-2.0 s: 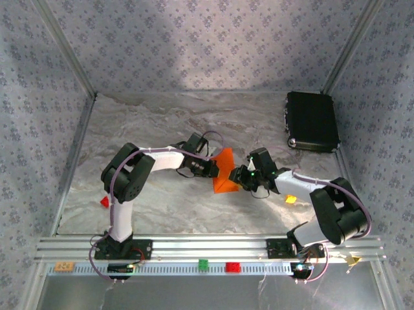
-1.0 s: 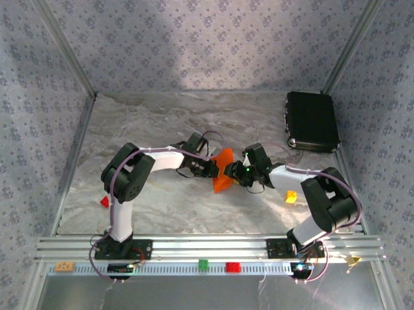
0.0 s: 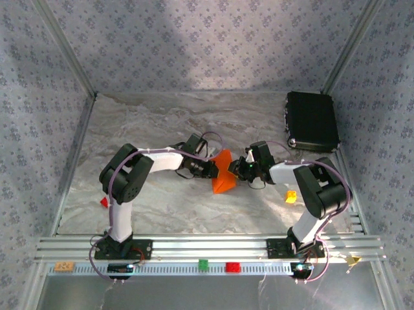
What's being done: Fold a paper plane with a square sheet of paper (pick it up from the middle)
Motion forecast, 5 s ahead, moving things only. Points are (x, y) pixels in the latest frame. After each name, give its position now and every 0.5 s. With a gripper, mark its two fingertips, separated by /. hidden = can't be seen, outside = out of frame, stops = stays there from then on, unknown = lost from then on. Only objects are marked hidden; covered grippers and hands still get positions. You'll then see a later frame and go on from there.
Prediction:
orange folded paper: (223, 171) (221, 172) (228, 166) (238, 161) (249, 161) (254, 161) (250, 164) (234, 170) (228, 172) (227, 172) (225, 173)
robot's left gripper: (216, 177)/(218, 177) (214, 178)/(217, 178) (208, 169)/(212, 169) (190, 162)/(195, 162) (181, 158)/(187, 157) (172, 156)/(179, 155) (164, 157)/(171, 154) (151, 160)/(160, 155) (161, 163)/(170, 160) (173, 161)/(181, 158) (175, 158)/(183, 155)
robot's right gripper: (228, 169)/(230, 171) (228, 170)/(228, 170) (232, 165)/(232, 166) (243, 158)/(244, 158) (251, 157)/(251, 157) (254, 157)/(254, 157) (250, 159)/(250, 159) (225, 169)/(227, 168) (226, 165)/(233, 166) (235, 172)/(236, 172) (230, 175)/(231, 176)

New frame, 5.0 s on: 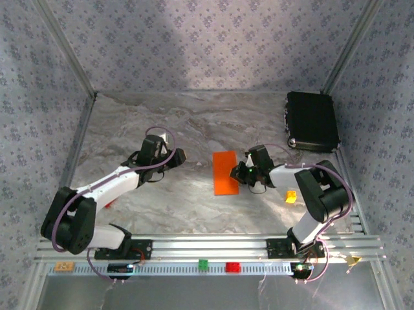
robot's left gripper: (175, 158)/(183, 155) (175, 159)/(184, 156) (177, 160)/(185, 157) (178, 159)/(186, 156) (182, 161)/(190, 158) (194, 164)/(202, 161) (202, 169)/(209, 166) (208, 175)/(213, 173) (210, 176)/(213, 175) (211, 177)/(212, 176) (209, 172)/(209, 172)

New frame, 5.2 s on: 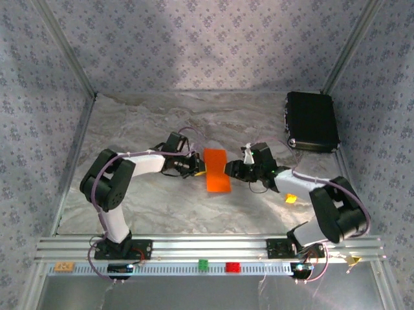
orange folded paper: (217, 170) (215, 170) (215, 170) (215, 170) (215, 170) (214, 169) (213, 168) (211, 173) (211, 176) stops
robot's left gripper: (206, 171)/(206, 171) (205, 171)/(205, 171) (205, 171)/(205, 171) (205, 171)/(205, 171) (205, 171)/(205, 171) (203, 171)/(205, 170) (190, 165)/(197, 161) (195, 158)/(199, 156) (206, 157)/(208, 156) (210, 167)/(211, 167) (210, 167)/(211, 167)
robot's right gripper: (224, 170)/(230, 172) (206, 192)/(213, 183) (206, 193)/(211, 184) (210, 189)/(212, 185) (209, 188)/(211, 185) (211, 186)/(211, 186) (214, 177)/(214, 177) (205, 185)/(205, 185) (205, 188)/(205, 188) (205, 189)/(205, 189) (213, 186)/(213, 186)

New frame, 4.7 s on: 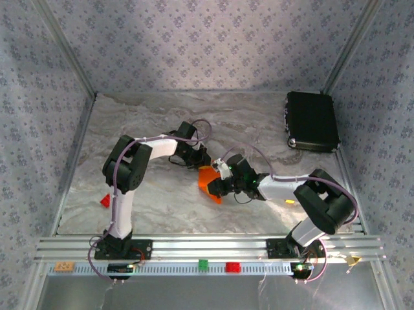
robot's left gripper: (210, 167)/(211, 167) (210, 167)/(211, 167) (210, 167)/(211, 167) (210, 167)/(211, 167) (210, 167)/(211, 167) (210, 167)/(211, 167) (210, 167)/(211, 167) (210, 167)/(211, 167) (209, 166)/(211, 166) (206, 166)/(206, 166) (210, 179)/(210, 179)
robot's right gripper: (207, 188)/(207, 188) (216, 185)/(216, 185) (217, 181)/(217, 181) stops

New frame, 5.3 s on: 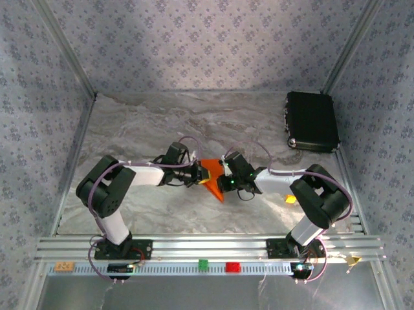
robot's right gripper: (219, 183)/(219, 183) (219, 183)/(219, 183) (218, 183)/(222, 182) (213, 186)/(214, 186) (209, 193)/(209, 193) (212, 195)/(212, 194) (213, 195)/(214, 195) (218, 199)/(219, 199) (215, 190)/(215, 190) stops

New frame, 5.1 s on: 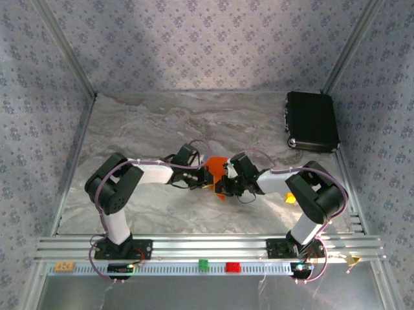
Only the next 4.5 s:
robot's left gripper: (214, 183)/(214, 183) (208, 178)/(208, 178) (199, 172)/(199, 172) (209, 178)/(209, 177) (209, 179)/(209, 179) (209, 179)/(209, 179) (209, 179)/(209, 179) (209, 179)/(209, 179) (208, 180)/(208, 180) (199, 172)/(207, 169)
robot's right gripper: (215, 191)/(215, 191) (215, 191)/(215, 191) (215, 191)/(215, 191) (215, 191)/(215, 191) (213, 187)/(213, 187) (214, 190)/(214, 190) (224, 201)/(224, 201) (216, 188)/(216, 188) (225, 200)/(225, 200) (232, 179)/(238, 180)

